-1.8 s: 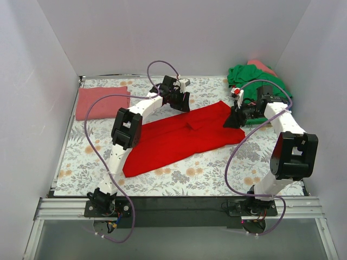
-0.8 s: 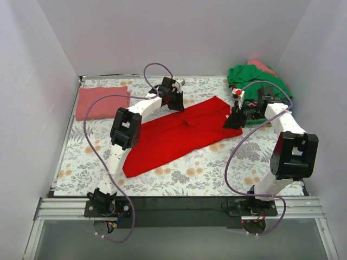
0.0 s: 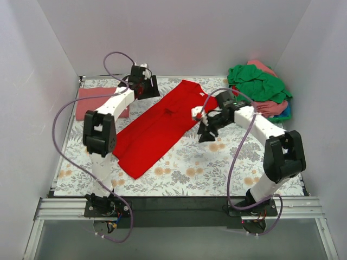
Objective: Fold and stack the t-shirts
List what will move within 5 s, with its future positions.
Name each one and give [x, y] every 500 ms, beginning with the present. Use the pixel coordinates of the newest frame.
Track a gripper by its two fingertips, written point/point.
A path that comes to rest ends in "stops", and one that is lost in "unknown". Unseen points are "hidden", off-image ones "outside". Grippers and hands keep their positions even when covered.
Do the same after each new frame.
red t-shirt: [162, 126] [162, 126] [162, 126] [165, 131] [177, 141] [183, 146] [183, 146] [183, 146] [180, 143] [175, 137] [171, 133]
robot's left gripper: [148, 97]/[159, 94] [98, 104]/[116, 97] [91, 112]/[110, 105] [97, 114]/[115, 107] [131, 115]/[145, 112] [158, 107]/[166, 104] [162, 105]/[167, 102] [167, 103]/[168, 103] [161, 101]/[162, 100] [145, 96]/[149, 93] [131, 92]/[147, 87]
robot's right gripper: [198, 142]/[197, 134] [158, 173]/[152, 165] [150, 167]/[147, 161] [156, 169]/[156, 169] [201, 183]/[201, 183] [210, 155]/[209, 150] [214, 137]/[215, 133] [214, 137]/[215, 133] [215, 136]/[216, 132] [215, 137]/[217, 133] [209, 146]/[210, 136]

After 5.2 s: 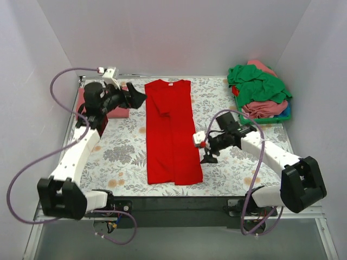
red t-shirt: [171, 133] [171, 133] [171, 133] [171, 133] [171, 133] [171, 133] [170, 130] [170, 117] [170, 114] stops
robot's left gripper: [132, 93]/[148, 96] [150, 147]/[156, 164] [153, 173]/[155, 188] [156, 172]/[158, 184] [157, 176]/[157, 178] [157, 178]/[157, 179] [156, 169]/[157, 170] [154, 129]/[155, 130] [155, 116]/[156, 117] [154, 112]/[155, 114] [138, 84]/[151, 91]
robot's right gripper: [200, 162]/[196, 147] [197, 184]/[190, 171] [198, 184]/[193, 172] [197, 181]/[193, 173] [196, 181]/[193, 172] [193, 179]/[193, 178] [193, 167]/[193, 167] [189, 125]/[189, 125] [186, 113]/[186, 113] [186, 109]/[186, 109] [190, 103]/[194, 98]

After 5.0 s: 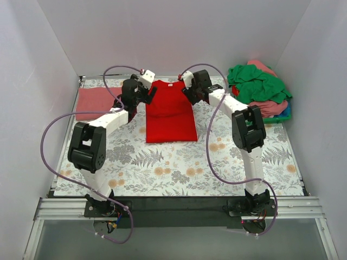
robot's left gripper: [139, 85]/[152, 92] [155, 117]/[156, 118] [162, 121]/[163, 121] [161, 114]/[161, 115] [160, 107]/[160, 107] [158, 101]/[160, 102] [147, 105]/[154, 114] [148, 124]/[154, 139] [149, 125]/[153, 134] [150, 129]/[151, 132] [151, 136]/[152, 137]
robot's right gripper: [190, 100]/[195, 96] [187, 119]/[187, 119] [187, 124]/[187, 124] [185, 128]/[185, 128] [186, 129]/[186, 129] [187, 130]/[187, 129] [189, 135]/[189, 125] [191, 140]/[189, 130] [189, 140]/[187, 129] [184, 142]/[182, 131] [183, 134]/[183, 134]

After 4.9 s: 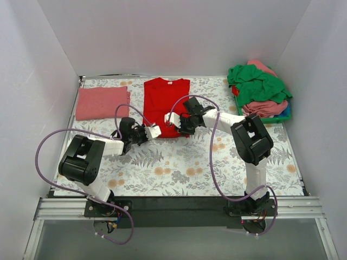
red t-shirt: [166, 108] [176, 126] [185, 141] [184, 129] [186, 125] [187, 122] stops
robot's left gripper: [150, 133]/[151, 135] [164, 157]/[164, 159] [167, 163]/[167, 165] [167, 121]/[167, 123] [171, 107]/[172, 109] [172, 106]/[173, 108] [153, 79]/[169, 87] [155, 112]/[168, 114] [157, 112]/[170, 112] [159, 112]/[171, 109] [172, 116]/[180, 115]
robot's right gripper: [183, 133]/[183, 133] [198, 160]/[198, 160] [204, 164]/[204, 164] [204, 124]/[204, 124] [205, 109]/[205, 109] [205, 110]/[206, 109] [210, 107]/[216, 102] [205, 122]/[208, 119] [210, 123]/[214, 121] [208, 124]/[212, 121] [211, 126]/[215, 123]

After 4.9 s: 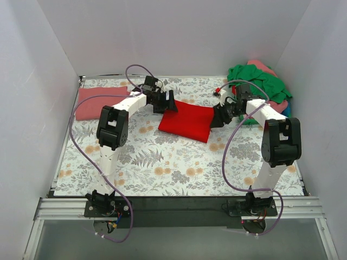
red t-shirt: [187, 120] [191, 124] [165, 114] [139, 103] [126, 99] [119, 94] [114, 92] [111, 96] [109, 99] [106, 100] [106, 100]
robot's left gripper: [167, 114]/[178, 112] [175, 120]/[177, 120] [140, 112]/[142, 113] [125, 89]/[126, 90] [114, 86]/[116, 87] [111, 80]/[112, 81] [106, 79]/[108, 80] [101, 84]/[103, 85] [96, 90]/[98, 90] [76, 85]/[90, 84] [84, 80]/[105, 75]

